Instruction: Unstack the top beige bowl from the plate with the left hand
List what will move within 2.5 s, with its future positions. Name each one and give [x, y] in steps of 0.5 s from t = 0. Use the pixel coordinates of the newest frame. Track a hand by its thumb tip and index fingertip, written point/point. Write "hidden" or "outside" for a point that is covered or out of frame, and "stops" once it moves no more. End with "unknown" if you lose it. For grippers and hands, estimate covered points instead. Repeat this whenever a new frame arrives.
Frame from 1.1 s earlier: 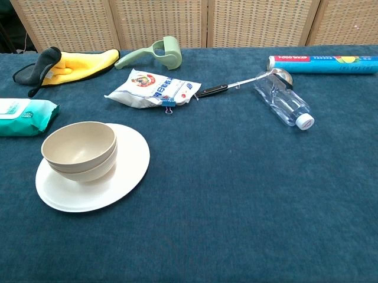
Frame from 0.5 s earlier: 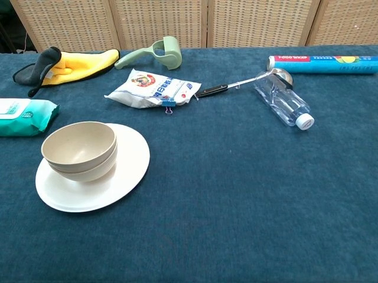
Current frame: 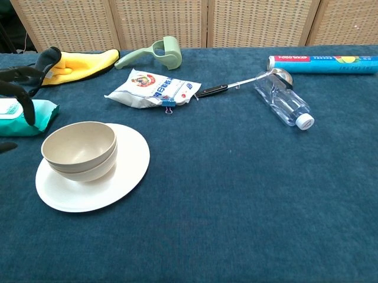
beige bowl: [79, 147] [79, 147] [82, 145] [76, 128] [31, 111] [0, 142]
beige bowl: [81, 155] [81, 155] [84, 154] [90, 150] [89, 147] [89, 147]
left robot hand: [17, 145]/[31, 124] [36, 162]/[51, 143] [59, 170]/[67, 158] [50, 153]/[50, 149] [27, 129]/[26, 124] outside

